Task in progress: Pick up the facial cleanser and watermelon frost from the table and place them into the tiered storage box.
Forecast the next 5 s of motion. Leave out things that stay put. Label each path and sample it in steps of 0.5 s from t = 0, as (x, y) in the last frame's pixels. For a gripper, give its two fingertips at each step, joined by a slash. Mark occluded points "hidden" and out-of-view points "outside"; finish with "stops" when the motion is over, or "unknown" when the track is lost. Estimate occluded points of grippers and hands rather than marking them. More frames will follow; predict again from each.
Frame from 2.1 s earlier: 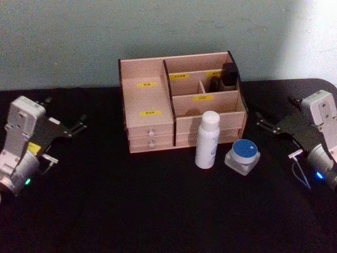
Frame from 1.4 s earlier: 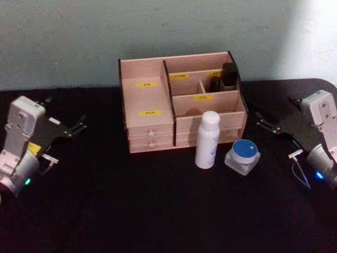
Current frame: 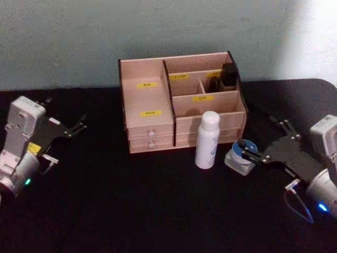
white cleanser bottle: (207, 140) (207, 140) (207, 140) (207, 140) (207, 140) (207, 140) (208, 139) (208, 139) (208, 139) (206, 132) (206, 109)
robot's right gripper: (242, 139)/(272, 118) (216, 142)/(243, 121) (204, 144)/(230, 124) (198, 141)/(223, 122) (196, 140)/(221, 121) (195, 142)/(219, 123) (195, 142)/(219, 123) (198, 138)/(215, 126) (199, 137)/(214, 126) (196, 135)/(210, 123) (197, 99)/(213, 87)

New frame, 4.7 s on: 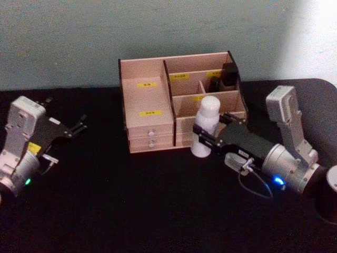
white cleanser bottle: (205, 127) (206, 96) (205, 71) (199, 66) (193, 61) (192, 64) (191, 69) (191, 74) (190, 77) (190, 79) (190, 81)
robot's right gripper: (197, 124)/(211, 112) (198, 85)/(214, 74) (196, 66)/(213, 55) (190, 59)/(206, 49) (184, 56)/(200, 47) (183, 58)/(199, 49) (182, 65)/(198, 56) (182, 72)/(197, 63) (183, 76)/(197, 67) (183, 76)/(198, 68) (180, 78)/(201, 66)

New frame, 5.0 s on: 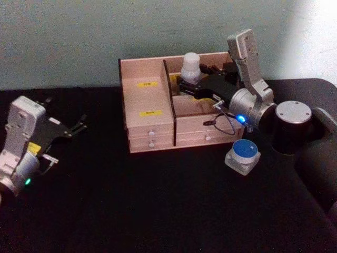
robot's right gripper: (180, 78)/(201, 66) (179, 78)/(203, 65) (187, 74)/(213, 58) (216, 102)/(242, 83) (236, 136)/(261, 117) (240, 153)/(265, 136) (239, 156)/(263, 141) (237, 156)/(261, 141) (235, 156)/(259, 141) stops

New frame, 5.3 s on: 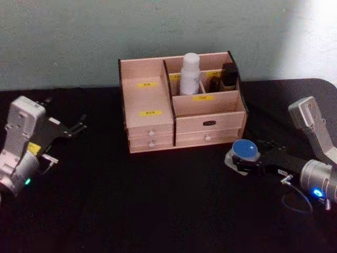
clear jar with blue lid: (243, 157) (243, 157) (243, 157) (243, 156) (243, 156) (234, 152) (208, 141) (182, 123) (170, 113) (159, 104) (154, 100)
robot's right gripper: (235, 158)/(259, 142) (236, 157)/(259, 142) (236, 157)/(258, 142) (238, 155)/(255, 144) (238, 155)/(255, 144) (231, 153)/(248, 140) (203, 141)/(218, 126) (176, 122)/(191, 106) (161, 110)/(176, 94) (153, 103)/(168, 88) (148, 99)/(163, 85)

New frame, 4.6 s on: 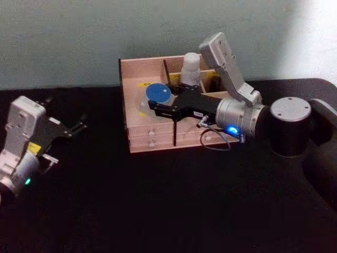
clear jar with blue lid: (156, 102) (154, 100) (152, 98) (150, 97) stops
robot's right gripper: (152, 101)/(167, 87) (147, 98)/(162, 84) (146, 95)/(161, 82) (145, 95)/(160, 82) (145, 95)/(160, 83) (142, 98)/(164, 81) (143, 96)/(164, 79) (160, 90)/(182, 68) (241, 105)/(268, 89) (276, 101)/(309, 92) (272, 114)/(304, 105)

